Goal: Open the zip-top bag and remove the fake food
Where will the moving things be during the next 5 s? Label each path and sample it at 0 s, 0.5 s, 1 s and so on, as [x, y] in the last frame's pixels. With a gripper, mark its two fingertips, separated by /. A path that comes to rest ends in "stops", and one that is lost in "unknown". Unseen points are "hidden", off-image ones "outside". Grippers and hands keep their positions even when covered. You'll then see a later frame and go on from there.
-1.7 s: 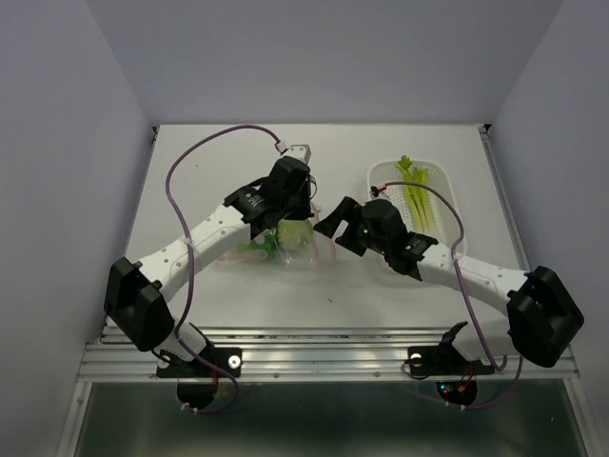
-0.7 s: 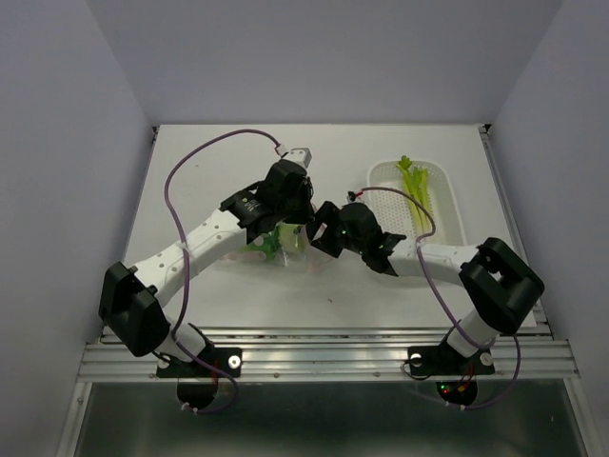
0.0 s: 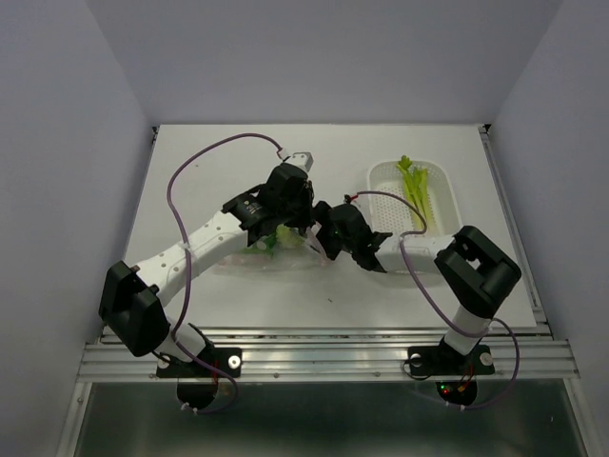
clear zip-top bag with pink zipper: [277, 241] [277, 242] [278, 242] [279, 241] [281, 238] [284, 239] [294, 239] [307, 238] [317, 234] [328, 230] [342, 230]
round pale green cabbage: [289, 231] [290, 228] [292, 226] [295, 225] [297, 225] [300, 228] [314, 233] [328, 230] [337, 223] [351, 195] [379, 163]
leafy green lettuce: [257, 240] [258, 241] [259, 241] [261, 241] [263, 239] [267, 240] [282, 243] [297, 244] [309, 243] [324, 239] [344, 236]
robot's left gripper: [315, 216]/[315, 216] [317, 217]/[317, 217] [320, 219]/[320, 219] [324, 221]/[324, 221] [325, 221]/[325, 221] [326, 223]/[326, 223] [320, 214]/[320, 214] stops
robot's right gripper: [291, 228]/[311, 243] [283, 220]/[299, 233] [284, 218]/[300, 229] [293, 222]/[310, 230] [296, 222]/[316, 228] [304, 222]/[309, 223] [318, 233]/[325, 234] [337, 241]/[345, 240] [336, 230]/[343, 227] [353, 202]/[361, 200] [380, 169]/[388, 171]

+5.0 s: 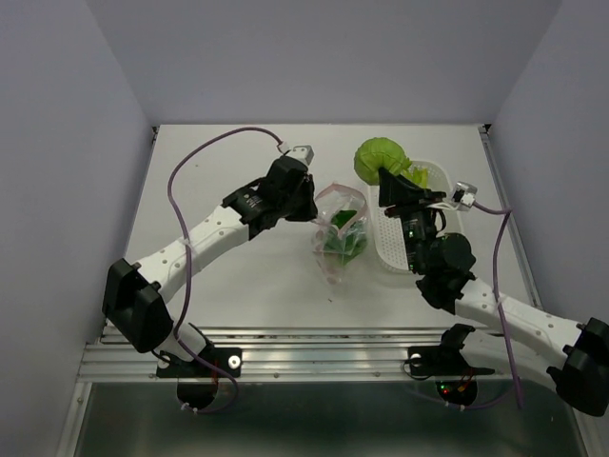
clear zip-top bag with pink zipper: [342, 230] [297, 200] [279, 204] [278, 217] [279, 217] [278, 219] [278, 221] [278, 223] [279, 225] stops
round pale green cabbage: [381, 162] [394, 197] [397, 230] [397, 250] [404, 250] [405, 250] [405, 250] hidden hidden hidden hidden
leafy green lettuce: [344, 236] [298, 204] [275, 208] [271, 223] [272, 222] [273, 224] [273, 226] stops
robot's left gripper: [316, 210]/[316, 210] [289, 160]/[289, 160] [278, 161]/[278, 161] [292, 184]/[292, 184] [295, 183]/[295, 183] [296, 186]/[296, 186] [296, 188]/[296, 188] [298, 192]/[298, 192] [305, 196]/[305, 196] [312, 201]/[312, 201] [318, 206]/[318, 206]
robot's right gripper: [381, 168]/[390, 169] [401, 188]/[411, 192] [396, 234]/[406, 238] [399, 248]/[411, 253] [380, 229]/[409, 237] [314, 207]/[331, 209] [299, 206]/[310, 209] [291, 214]/[302, 217] [289, 220]/[301, 225] [283, 218]/[296, 223] [277, 218]/[291, 224]

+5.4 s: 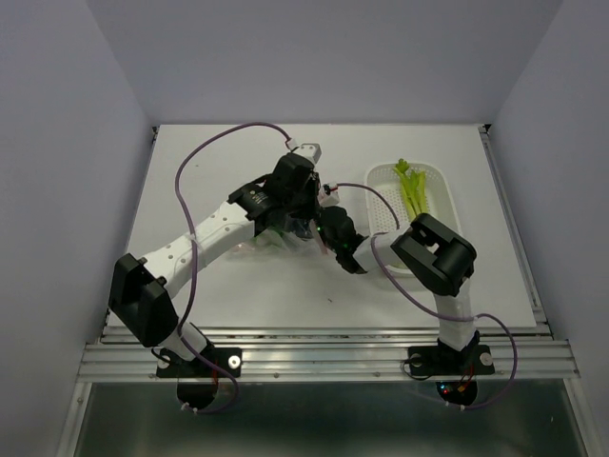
clear zip-top bag with pink zipper: [282, 228] [281, 228] [282, 229] [285, 235] [289, 234] [295, 231] [300, 229] [298, 229] [291, 228] [282, 228] [273, 222]
leafy green lettuce: [274, 231] [275, 231] [275, 232] [282, 238] [294, 235] [300, 226] [306, 228] [304, 230] [302, 236] [310, 247] [344, 219]
robot's left gripper: [319, 208]/[319, 208] [320, 209]/[320, 209] [318, 210]/[318, 210] [320, 207]/[320, 207] [278, 206]/[311, 204] [232, 244]/[262, 232] [240, 274]/[267, 260] [250, 261]/[266, 248] [253, 246]/[253, 246] [240, 251]/[240, 251] [232, 253]/[232, 253]
robot's right gripper: [271, 217]/[282, 221] [269, 218]/[278, 222] [272, 220]/[272, 220] [287, 233]/[287, 233] [292, 226]/[292, 226] [300, 216]/[300, 216] [305, 219]/[305, 219] [305, 219]/[305, 219] [304, 227]/[304, 227] [318, 234]/[318, 234] [349, 203]/[349, 203]

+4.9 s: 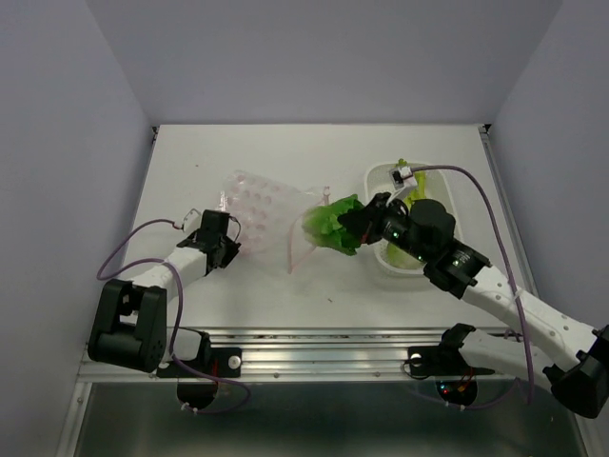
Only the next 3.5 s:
leafy green lettuce: [334, 225] [385, 194] [412, 182] [397, 183] [395, 197] [399, 205] stops
robot's left gripper: [233, 252]/[233, 252] [229, 255]/[229, 255] [223, 258]/[233, 246] [216, 258]/[229, 242] [212, 265]/[232, 241] [209, 255]/[230, 231] [194, 235]/[218, 211] [181, 233]/[206, 209]
robot's right gripper: [340, 214]/[340, 214] [388, 178]/[388, 178] [412, 168]/[412, 168] [398, 169]/[398, 169] [385, 194]/[388, 195] [385, 191]/[415, 198] [425, 197]/[458, 212] [453, 221]/[485, 240]

